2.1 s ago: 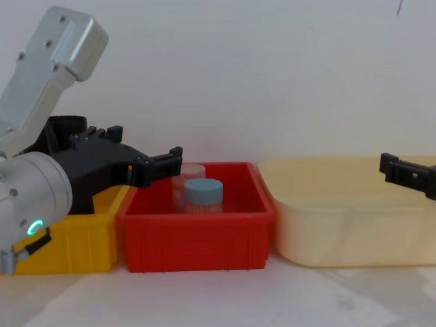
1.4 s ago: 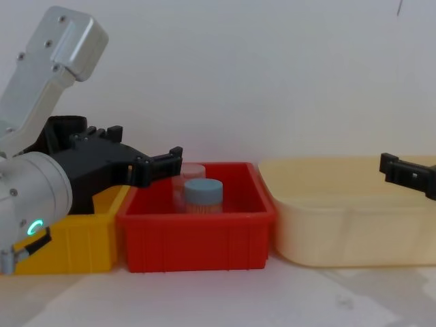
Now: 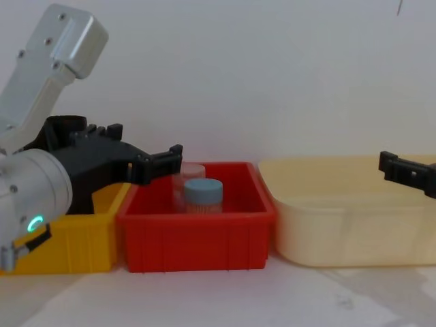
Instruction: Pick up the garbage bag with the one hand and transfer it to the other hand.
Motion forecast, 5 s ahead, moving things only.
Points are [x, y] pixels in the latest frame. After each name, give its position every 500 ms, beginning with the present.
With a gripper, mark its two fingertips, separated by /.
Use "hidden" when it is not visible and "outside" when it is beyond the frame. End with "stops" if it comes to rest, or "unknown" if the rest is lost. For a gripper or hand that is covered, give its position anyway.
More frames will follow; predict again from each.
left gripper: [178, 159]/[117, 136] [164, 116]/[101, 93] [93, 102]/[38, 82] [40, 104]/[0, 85] outside [28, 122]/[1, 113] [66, 134]/[12, 128] [87, 134]/[37, 128] [92, 128]/[45, 124] stops
right gripper: [384, 163]/[435, 155] [338, 141]/[396, 135] [286, 123]/[339, 120] [241, 119]/[286, 116] [212, 130]/[254, 125] [201, 138]/[241, 133] [198, 141]/[237, 135] [197, 142]/[235, 136] [195, 145]/[234, 139] [188, 153]/[226, 146] [176, 165]/[212, 158]

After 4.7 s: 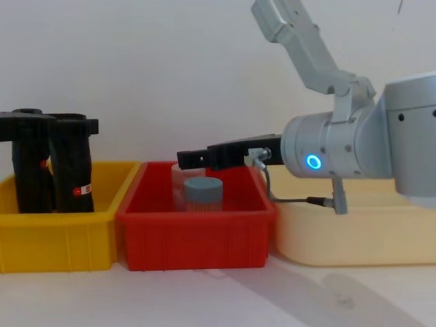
right gripper: [181, 160]/[219, 153] [172, 169]/[208, 161] [172, 180]/[206, 170] [173, 189]/[207, 178] [173, 193]/[207, 181] [173, 197]/[208, 184] [175, 198]/[207, 186] [177, 197]/[205, 187] stops

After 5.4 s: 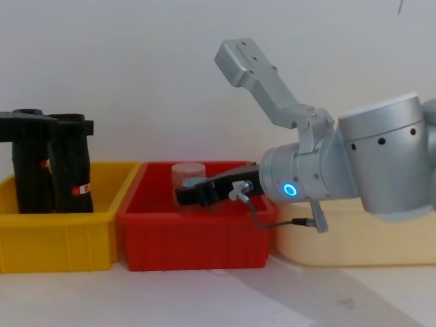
black garbage bag roll: [71, 180] [70, 167] [69, 155] [72, 135] [92, 89] [139, 59] [188, 53] [200, 52] [208, 51] stops
toothpick jar with blue lid: [202, 213] [199, 201] [197, 188] [198, 165] [217, 101] [264, 70] [297, 88] [326, 103] [349, 120] [362, 155] [373, 191]
left gripper: [89, 127]/[58, 125] [89, 115]/[57, 112] [88, 102]/[56, 100] [90, 82]/[58, 80] [109, 35]/[79, 32] [155, 7]/[127, 4] [204, 3]/[178, 1] [218, 2]/[192, 0] [226, 1]/[201, 0] stops
right gripper: [179, 196]/[203, 187] [177, 183]/[202, 174] [176, 169]/[201, 162] [177, 144]/[202, 138] [197, 79]/[223, 75] [245, 49]/[270, 43] [278, 69]/[304, 63] [306, 86]/[333, 79] [328, 105]/[355, 97] [334, 124]/[369, 110] [332, 133]/[380, 111]

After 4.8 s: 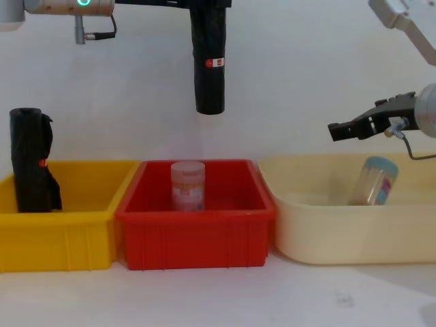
right gripper: [332, 132]/[380, 110] [328, 129]/[376, 108] [308, 104]/[357, 88] [287, 85]/[336, 75] [279, 74]/[328, 68] [291, 75]/[341, 71] [290, 74]/[340, 71] [276, 70]/[325, 67] [253, 69]/[301, 64] [232, 65]/[279, 58] [214, 61]/[259, 53]

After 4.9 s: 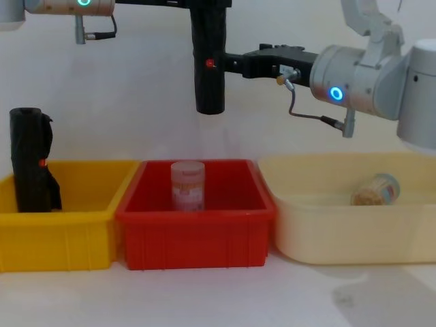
left gripper: [227, 1]/[202, 0] [227, 1]/[202, 0] [227, 1]/[202, 0] [227, 1]/[202, 0] [227, 1]/[202, 0] [227, 1]/[202, 0] [227, 1]/[202, 0] [227, 1]/[202, 0] [227, 1]/[202, 0] [229, 1]/[198, 0] [232, 1]/[191, 1]
right gripper: [217, 61]/[263, 53] [200, 59]/[245, 50] [185, 58]/[232, 52] [180, 57]/[227, 52] [175, 54]/[222, 50] [177, 52]/[219, 50] [179, 51]/[216, 50] [182, 51]/[213, 50] [183, 51]/[213, 50] [183, 51]/[213, 50] [195, 51]/[225, 49]

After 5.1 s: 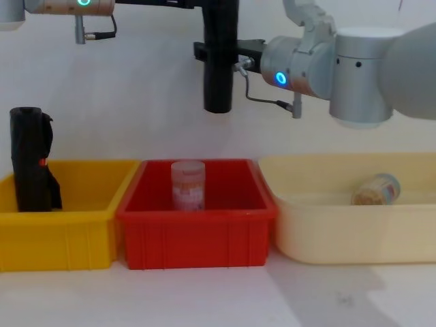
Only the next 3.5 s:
black garbage bag roll: [220, 50] [280, 48] [352, 40] [377, 38] [380, 133] [378, 182] [373, 201] [368, 219]
right gripper: [198, 50]/[228, 49] [259, 53]/[290, 50] [328, 46]/[360, 44] [352, 42]/[384, 40] [350, 53]/[399, 47] [349, 58]/[405, 51] [348, 60]/[405, 53] [347, 62]/[404, 55]

